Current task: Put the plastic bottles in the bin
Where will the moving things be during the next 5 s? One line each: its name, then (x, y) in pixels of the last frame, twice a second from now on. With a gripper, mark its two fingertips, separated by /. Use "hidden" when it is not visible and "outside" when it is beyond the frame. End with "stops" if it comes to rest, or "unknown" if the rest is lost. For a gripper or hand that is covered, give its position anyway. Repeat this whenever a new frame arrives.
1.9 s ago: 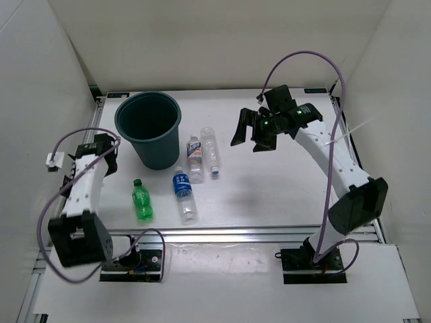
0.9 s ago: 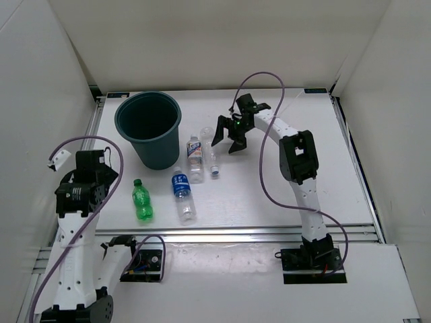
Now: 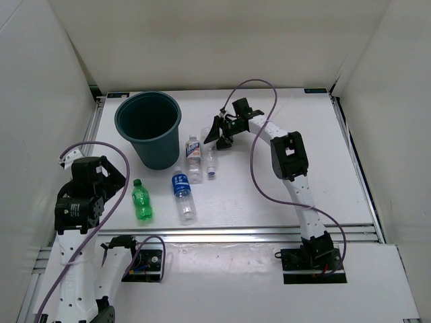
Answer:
clear unlabeled bottle: (209, 153) (222, 140) (192, 85) (164, 114) (148, 126) (144, 126) stops
clear bottle with white, blue and orange label: (193, 159) (193, 159) (193, 159) (193, 159) (193, 159) (193, 159) (194, 159) (199, 163) (191, 144) (166, 90) (150, 91)
robot's left gripper: (97, 195)/(118, 178) (97, 195)/(118, 178) (101, 188)/(124, 173) (100, 175)/(125, 164) (102, 184)/(124, 168) (108, 194)/(129, 176) (113, 200)/(133, 183) (113, 204)/(133, 186) (110, 202)/(130, 184) (107, 192)/(128, 174) (107, 180)/(129, 164)
robot's right gripper: (204, 143)/(212, 149) (218, 135)/(224, 141) (192, 71)/(198, 75) (149, 74)/(167, 69) (225, 71)/(244, 79) (202, 149)/(220, 154) (193, 149)/(210, 154) (186, 152)/(197, 157) (214, 149)/(224, 155) (181, 56)/(191, 54) (159, 102)/(176, 92)

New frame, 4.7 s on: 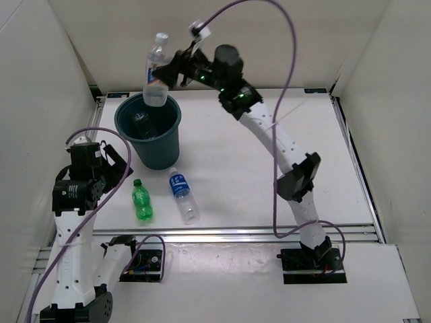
clear bottle with white, blue and orange label: (157, 71) (147, 102) (139, 126) stops
green bottle: (142, 201) (142, 201) (142, 201) (142, 200) (131, 167) (110, 106) (149, 110) (154, 127) stops
clear bottle with blue label: (183, 195) (185, 194) (186, 194) (184, 194) (185, 194) (186, 193) (185, 194) (185, 193) (186, 192) (185, 189) (179, 172)
robot's left gripper: (106, 185)/(128, 169) (108, 179)/(129, 164) (127, 197)/(146, 181) (131, 204)/(150, 190) (137, 207)/(148, 198) (109, 122)/(119, 109) (147, 124)/(168, 112) (163, 173)/(183, 166) (175, 194)/(195, 187) (178, 202)/(195, 197) (182, 179)/(197, 175)
robot's right gripper: (154, 71)/(166, 63) (180, 103)/(200, 96) (216, 116)/(237, 113) (222, 117)/(243, 116) (229, 118)/(250, 118) (228, 122)/(248, 122) (235, 123)/(255, 123) (240, 127)/(259, 128) (237, 131)/(256, 131) (239, 137)/(257, 135) (239, 138)/(257, 137)

